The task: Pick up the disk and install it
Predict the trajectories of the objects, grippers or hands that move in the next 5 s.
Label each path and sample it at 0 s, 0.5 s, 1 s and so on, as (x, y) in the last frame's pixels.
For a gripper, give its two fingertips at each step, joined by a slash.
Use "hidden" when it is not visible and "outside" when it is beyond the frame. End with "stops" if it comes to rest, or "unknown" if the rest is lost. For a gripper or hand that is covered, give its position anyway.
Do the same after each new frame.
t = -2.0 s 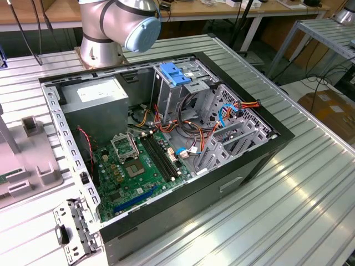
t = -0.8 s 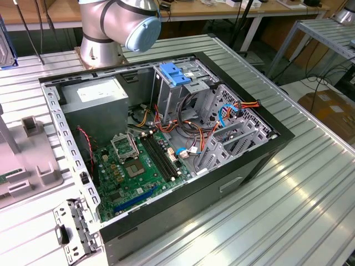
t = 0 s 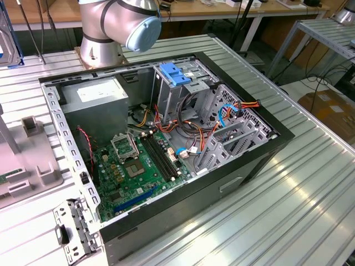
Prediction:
hard disk in blue caddy: (0, 30) (0, 30) (0, 30) (0, 29) (1, 29) (3, 29) (5, 29) (7, 29) (11, 28) (14, 28) (19, 28)

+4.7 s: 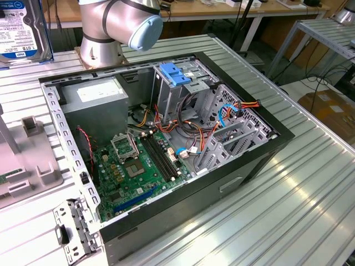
hard disk in blue caddy: (16, 28) (20, 28) (24, 28) (28, 27) (32, 27) (35, 27) (39, 27) (43, 27) (47, 27) (49, 26) (53, 26)
gripper: outside outside/(0, 18) (3, 9)/(6, 18) (7, 9)/(10, 17) (13, 9)/(16, 17) (16, 9)/(20, 17) (21, 9)/(24, 17) (25, 8)/(29, 16) (30, 8)/(34, 16) (34, 8)/(38, 16) (37, 8)/(41, 16)

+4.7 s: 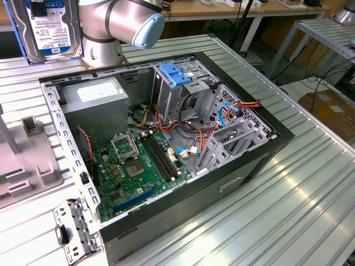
hard disk in blue caddy: (50, 26) (54, 26) (57, 26) (61, 26) (64, 26) (67, 25) (71, 25) (74, 25) (77, 25) (82, 26) (88, 27)
gripper: (35, 8)/(39, 16) (39, 8)/(43, 16) (44, 8)/(48, 15) (47, 7)/(51, 15) (51, 7)/(55, 15) (54, 7)/(58, 15) (57, 7)/(61, 14) (60, 7)/(65, 14) (65, 7)/(69, 14) (69, 7)/(73, 14) (81, 11)/(86, 18)

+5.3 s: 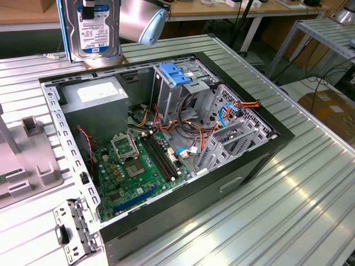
hard disk in blue caddy: (92, 27) (94, 28) (96, 28) (98, 28) (100, 29) (102, 29) (103, 29) (105, 29) (106, 29) (107, 29) (109, 29)
gripper: (83, 11)/(87, 19) (84, 11)/(89, 19) (87, 12)/(92, 19) (89, 12)/(94, 19) (90, 12)/(95, 20) (93, 13)/(98, 20) (94, 13)/(99, 20) (96, 13)/(101, 20) (98, 13)/(103, 20) (99, 13)/(104, 20) (101, 13)/(106, 21)

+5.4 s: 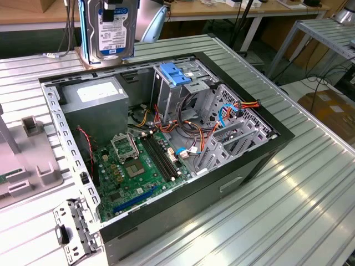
hard disk in blue caddy: (110, 29) (113, 30) (115, 30) (116, 30) (118, 30) (120, 30) (122, 30) (124, 30) (126, 30) (128, 30) (130, 30)
gripper: (102, 14)/(107, 21) (105, 14)/(110, 21) (106, 14)/(112, 21) (109, 14)/(114, 21) (111, 14)/(116, 22) (112, 15)/(118, 22) (114, 15)/(120, 22) (116, 15)/(122, 22) (119, 15)/(124, 22) (121, 15)/(126, 22) (123, 15)/(128, 22)

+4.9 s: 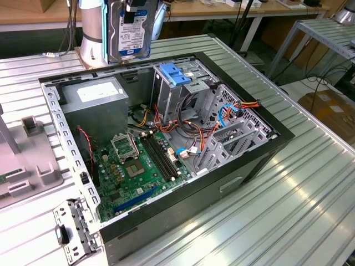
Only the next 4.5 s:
hard disk in blue caddy: (129, 30) (131, 30) (132, 30) (134, 30) (136, 30) (138, 30) (140, 30) (143, 30) (145, 30) (147, 32)
gripper: (122, 15)/(128, 22) (124, 15)/(130, 22) (126, 15)/(132, 22) (128, 15)/(134, 22) (130, 15)/(135, 22) (132, 15)/(137, 22) (134, 15)/(140, 22) (137, 15)/(143, 22) (139, 15)/(145, 22) (142, 17)/(147, 24)

